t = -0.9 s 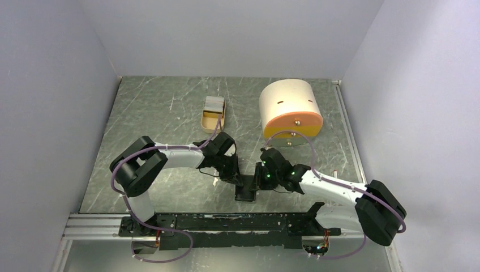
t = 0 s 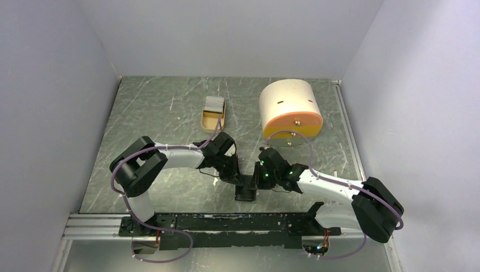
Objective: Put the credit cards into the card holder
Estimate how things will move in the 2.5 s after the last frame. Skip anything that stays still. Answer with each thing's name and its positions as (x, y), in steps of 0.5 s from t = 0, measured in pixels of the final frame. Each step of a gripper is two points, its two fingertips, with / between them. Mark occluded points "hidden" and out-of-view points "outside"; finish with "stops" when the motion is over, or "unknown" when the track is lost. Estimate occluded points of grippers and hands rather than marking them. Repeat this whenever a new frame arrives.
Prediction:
robot's left gripper: (243, 185)/(243, 185) (243, 185)/(243, 185) (243, 185)/(243, 185) (241, 176)/(243, 175) (210, 148)/(229, 144) (186, 154)/(201, 149)
robot's right gripper: (250, 186)/(251, 186) (249, 186)/(251, 186) (249, 187)/(251, 187) (249, 176)/(255, 176) (255, 151)/(275, 152) (258, 148)/(278, 150)

